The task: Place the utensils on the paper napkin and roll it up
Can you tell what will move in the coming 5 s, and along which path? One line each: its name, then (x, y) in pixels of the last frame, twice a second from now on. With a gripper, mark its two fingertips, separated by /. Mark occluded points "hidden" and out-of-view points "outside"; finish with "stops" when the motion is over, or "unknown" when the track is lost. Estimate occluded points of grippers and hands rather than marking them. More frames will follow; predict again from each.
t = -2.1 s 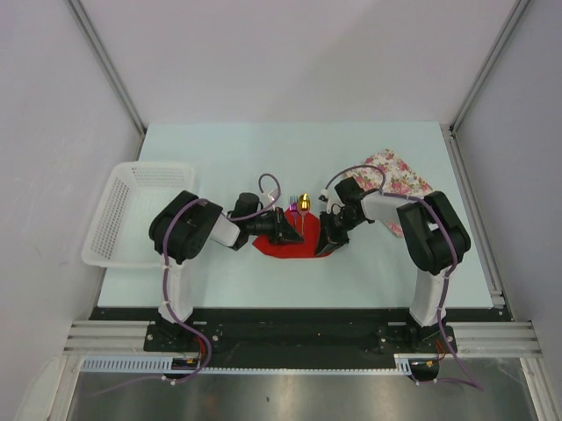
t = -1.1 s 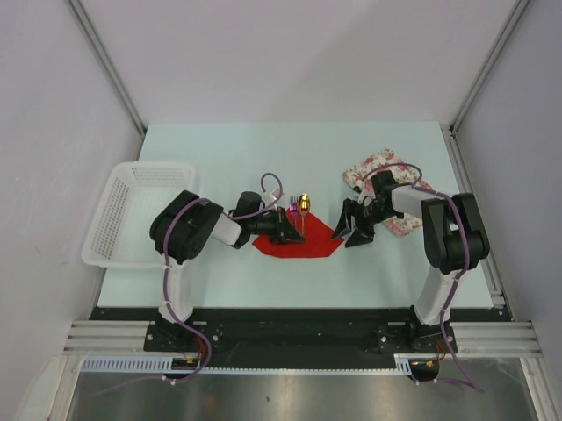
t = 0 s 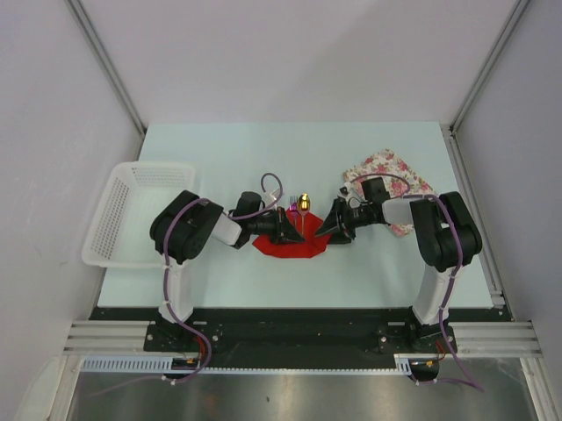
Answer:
robot's left gripper: (305, 240)/(305, 240) (305, 240)/(305, 240) (305, 240)/(305, 240) (306, 240)/(306, 240) (306, 240)/(306, 240) (305, 240)/(305, 240) (305, 240)/(305, 240) (299, 229)/(301, 228) (282, 245)/(287, 243) stops
robot's right gripper: (315, 235)/(321, 242) (313, 238)/(321, 249) (312, 230)/(318, 243) (315, 231)/(320, 240) (321, 236)/(324, 238) (315, 239)/(315, 239) (305, 238)/(305, 238) (303, 239)/(303, 239) (300, 240)/(300, 240) (297, 241)/(297, 241) (291, 240)/(296, 243)

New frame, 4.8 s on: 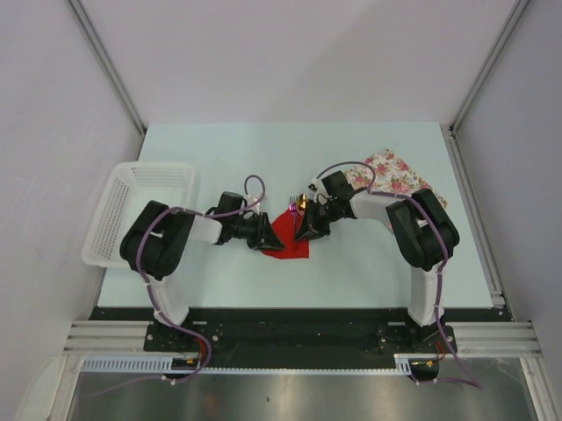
robot's left gripper: (282, 248)/(284, 247) (277, 245)/(283, 242) (275, 241)/(282, 237) (278, 237)/(280, 236) (286, 237)/(287, 236) (288, 229)/(290, 228) (284, 239)/(284, 239) stops
robot's right gripper: (294, 240)/(295, 241) (287, 237)/(294, 241) (284, 233)/(293, 240) (285, 234)/(292, 240) (289, 238)/(291, 239) (290, 240)/(291, 241) (293, 237)/(295, 237) (293, 230)/(293, 230) (294, 235)/(294, 235) stops

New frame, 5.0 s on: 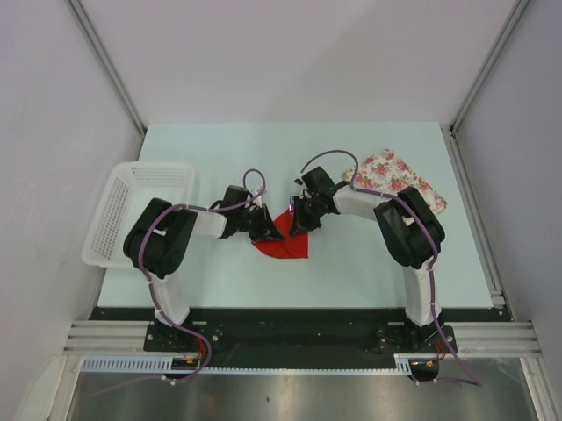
robot's left gripper: (284, 239)/(284, 239) (290, 236)/(292, 235) (293, 249)/(293, 249) (294, 249)/(294, 249) (294, 249)/(294, 249) (294, 249)/(294, 249) (294, 249)/(294, 249) (293, 245)/(294, 244) (285, 249)/(292, 246) (252, 244)/(266, 239) (273, 237)/(283, 233)
robot's right gripper: (291, 236)/(291, 236) (291, 235)/(291, 235) (291, 235)/(291, 235) (291, 222)/(293, 223) (294, 232)/(294, 232) (291, 234)/(292, 234) stops

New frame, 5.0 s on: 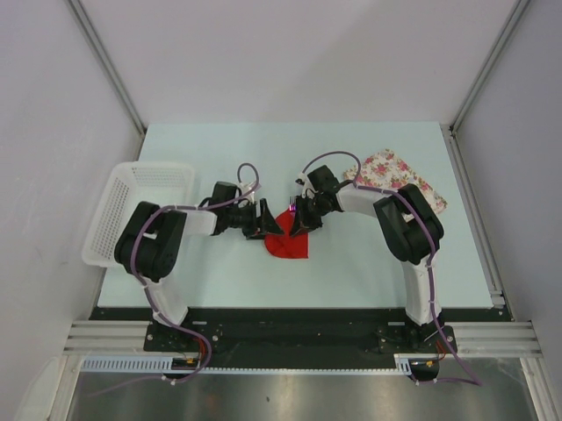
red paper napkin: (288, 236) (288, 236) (288, 236) (293, 236) (295, 236) (295, 236) (295, 236) (296, 235) stops
robot's left gripper: (273, 237)/(283, 233) (273, 234)/(281, 231) (270, 244)/(270, 244) (289, 242)/(289, 242) (289, 247)/(289, 247) (289, 247)/(289, 247) (289, 247)/(289, 247) (291, 246)/(291, 246) (303, 245)/(303, 245) stops
robot's right gripper: (291, 236)/(291, 236) (292, 236)/(292, 236) (292, 236)/(292, 236) (292, 236)/(292, 236) (292, 235)/(292, 235) (302, 226)/(302, 226) (298, 231)/(298, 231) (297, 234)/(297, 234) (297, 234)/(297, 234) (299, 233)/(300, 234) (304, 234)/(304, 234)

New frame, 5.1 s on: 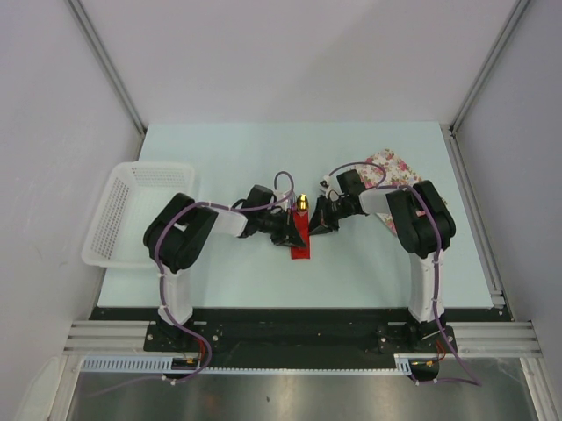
robot's left gripper: (306, 247)/(306, 247) (307, 248)/(307, 248) (307, 249)/(307, 249) (304, 250)/(309, 248) (295, 232)/(298, 231) (298, 246)/(298, 246) (299, 248)/(299, 248) (302, 254)/(302, 254) (302, 254)/(303, 253) (303, 251)/(306, 249) (306, 254)/(308, 253)

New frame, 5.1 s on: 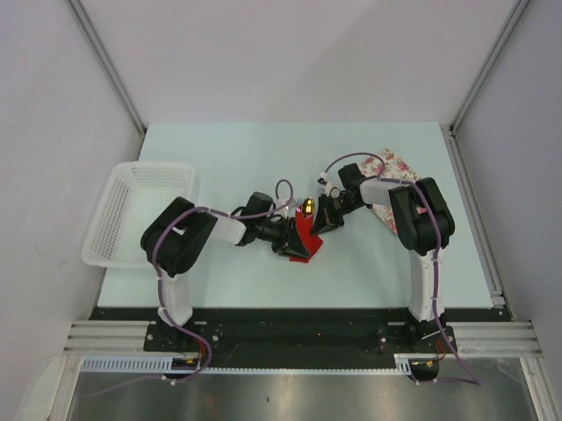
red paper napkin: (305, 238) (305, 238) (305, 237) (305, 237) (305, 237) (305, 237) (303, 232) (304, 219) (292, 208) (287, 227) (285, 236)
gold spoon: (305, 226) (305, 226) (305, 226) (305, 226) (305, 226) (305, 226) (305, 221) (305, 205) (287, 191) (281, 215) (278, 226)
purple fork: (299, 227) (299, 227) (300, 227) (300, 227) (300, 227) (299, 227) (302, 223) (303, 208) (286, 197) (281, 219) (278, 229)
robot's left gripper: (307, 257)/(310, 255) (306, 254)/(309, 253) (305, 256)/(305, 256) (305, 256)/(305, 256) (305, 256)/(305, 256) (303, 254)/(305, 253) (267, 214)/(280, 212) (250, 194)/(268, 198) (235, 168)/(252, 192) (254, 202)/(256, 225) (273, 211)/(273, 235)
robot's right gripper: (312, 235)/(312, 235) (312, 235)/(312, 235) (312, 235)/(312, 235) (311, 226)/(319, 228) (307, 227)/(312, 229) (308, 228)/(308, 228) (309, 220)/(309, 220) (308, 204)/(308, 204) (290, 191)/(290, 191) (284, 214)/(284, 214) (279, 225)/(279, 225)

